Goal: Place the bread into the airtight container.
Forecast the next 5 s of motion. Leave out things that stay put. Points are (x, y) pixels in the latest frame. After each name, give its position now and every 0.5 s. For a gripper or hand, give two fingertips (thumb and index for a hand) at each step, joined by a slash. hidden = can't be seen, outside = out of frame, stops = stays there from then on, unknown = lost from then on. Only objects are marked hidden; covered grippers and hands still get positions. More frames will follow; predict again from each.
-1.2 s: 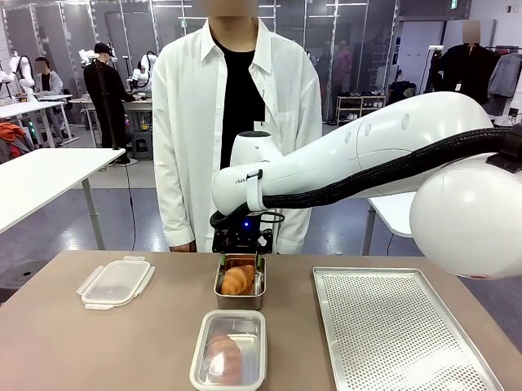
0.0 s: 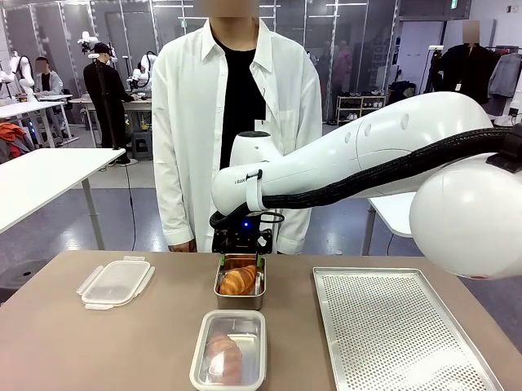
translucent plastic lid: (116, 283) (116, 283) (116, 283) (122, 279) (167, 261) (242, 255) (241, 265) (240, 275) stops
human hand on the left: (195, 254)/(189, 262) (193, 254)/(188, 262) (183, 249)/(178, 258) (162, 246)/(153, 252) (176, 238)/(166, 244) (216, 246)/(208, 255) (217, 256)/(209, 264) (218, 266)/(211, 274) (228, 277)/(223, 290) (241, 283)/(245, 307) (203, 242)/(205, 251)
human hand on the right: outside outside outside (246, 244)/(245, 253) (229, 228)/(229, 241) (264, 251)/(275, 263) (260, 263)/(273, 279) (257, 274)/(272, 296) (241, 256)/(243, 269) (237, 256)/(237, 265) (309, 235)/(323, 244)
robot's right gripper: (256, 265)/(224, 264) (250, 241)/(216, 239) (279, 186)/(240, 184) (380, 127)/(344, 127) (494, 104)/(455, 101) (511, 106)/(469, 105) stops

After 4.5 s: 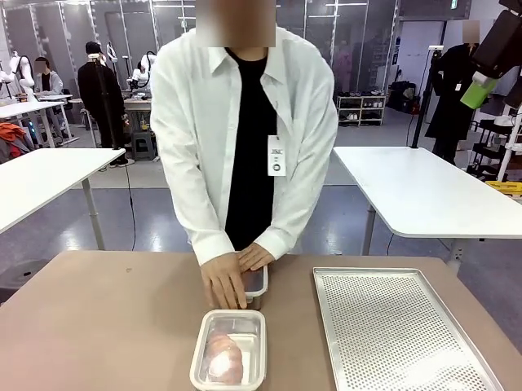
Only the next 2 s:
human hand on the left: (241, 283)/(245, 307) (203, 242)/(205, 251) (182, 246)/(179, 254) (182, 255)/(176, 264) (205, 254)/(200, 263)
human hand on the right: (237, 256)/(237, 265) (309, 235)/(323, 244) outside outside outside

